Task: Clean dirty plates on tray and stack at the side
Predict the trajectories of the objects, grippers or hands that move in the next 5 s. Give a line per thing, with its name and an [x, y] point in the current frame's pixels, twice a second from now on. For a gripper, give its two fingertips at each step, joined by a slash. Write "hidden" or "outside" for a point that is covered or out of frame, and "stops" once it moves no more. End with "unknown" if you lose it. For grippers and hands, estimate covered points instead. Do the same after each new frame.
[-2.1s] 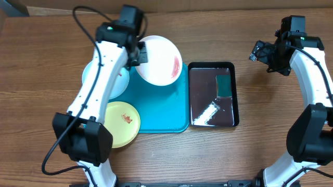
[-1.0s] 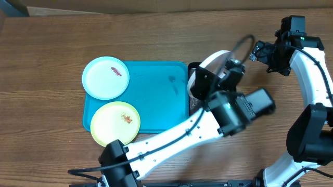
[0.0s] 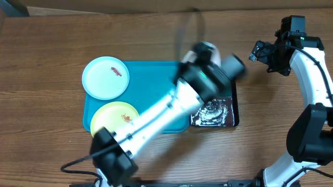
pale pink plate: [200, 65] [146, 53] [77, 61] [52, 76] [45, 88] [58, 92] stops
robot's left gripper: [179, 66]/[179, 66] [122, 59]/[123, 59] [52, 76]/[52, 76] [17, 99]/[17, 99] [27, 105]/[27, 105] [40, 106]/[40, 105] [47, 100]/[56, 88] [75, 75]/[86, 69] [90, 88]/[98, 83] [105, 111]/[117, 106] [84, 147]/[98, 133]

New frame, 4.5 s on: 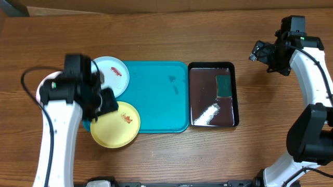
yellow plate: [115, 125] [115, 125] [115, 125] [115, 125] [115, 125] [115, 125] [118, 126] [122, 127] [131, 122] [149, 110] [152, 106]
robot's left gripper: [105, 111]/[117, 106] [84, 147]/[98, 133] [97, 150]/[105, 140] [96, 149]/[105, 138] [97, 147]/[103, 140] [100, 147]/[103, 143] [101, 146]/[103, 144] [103, 146]/[103, 146] [113, 139]/[113, 138] [127, 120]/[127, 120] [136, 113]/[136, 113]

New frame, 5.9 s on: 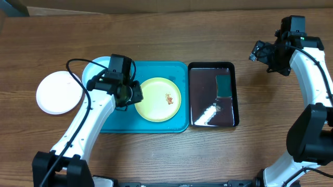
yellow plate: [158, 100] [158, 100] [158, 100] [158, 100] [156, 97] [153, 95] stops
robot's left gripper: [131, 98]/[138, 96] [133, 103]/[137, 102] [133, 104]/[137, 103] [135, 104]/[135, 104] [132, 104]/[132, 104] [128, 104]/[131, 103] stops
robot's right gripper: [252, 57]/[275, 67] [252, 57]/[275, 67] [252, 57]/[275, 67] [252, 57]/[275, 67] [252, 57]/[275, 67] [252, 57]/[275, 67] [249, 52]/[271, 62] [221, 77]/[238, 79] [218, 83]/[235, 82] [217, 87]/[233, 86] [216, 88]/[230, 87]

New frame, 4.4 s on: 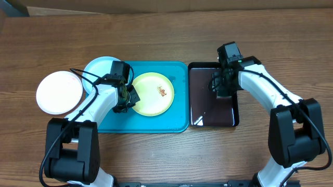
green sponge: [224, 86] [223, 87] [222, 88] [214, 87] [210, 89] [211, 97] stops
robot's right gripper: [217, 86]/[233, 85] [216, 88]/[231, 87] [221, 89]/[225, 89] [215, 88]/[215, 88] [211, 91]/[211, 91] [203, 95]/[220, 93] [206, 92]/[214, 91] [205, 93]/[217, 91] [206, 97]/[218, 95] [207, 97]/[216, 96] [208, 98]/[215, 97]

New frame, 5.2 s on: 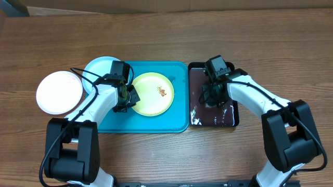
green sponge: [211, 96] [213, 93] [214, 89] [214, 89] [214, 89] [214, 78] [215, 72] [221, 65] [222, 66] [223, 65] [228, 64]
robot's right gripper: [208, 98]/[215, 97] [213, 96]/[213, 96] [217, 88]/[217, 88] [217, 88]/[217, 88] [217, 93]/[217, 93] [214, 89]/[214, 89] [214, 82]/[214, 82] [224, 70]/[224, 70] [224, 70]/[227, 70] [226, 70]/[226, 70] [231, 68]/[231, 68]

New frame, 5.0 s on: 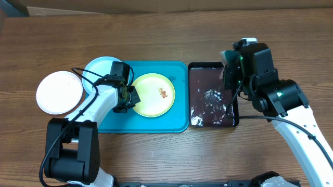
green sponge: [228, 64] [229, 65] [226, 68] [224, 71] [217, 86] [201, 65] [168, 82] [165, 86] [163, 90] [161, 94] [157, 98]
robot's right gripper: [231, 68]/[231, 68] [229, 69]/[229, 69] [223, 71]/[223, 71] [226, 76]/[226, 76] [220, 94]/[220, 94] [202, 66]/[202, 66] [174, 85]/[174, 85] [171, 84]/[171, 84] [167, 88]/[167, 88] [168, 91]/[168, 91] [160, 98]/[160, 98]

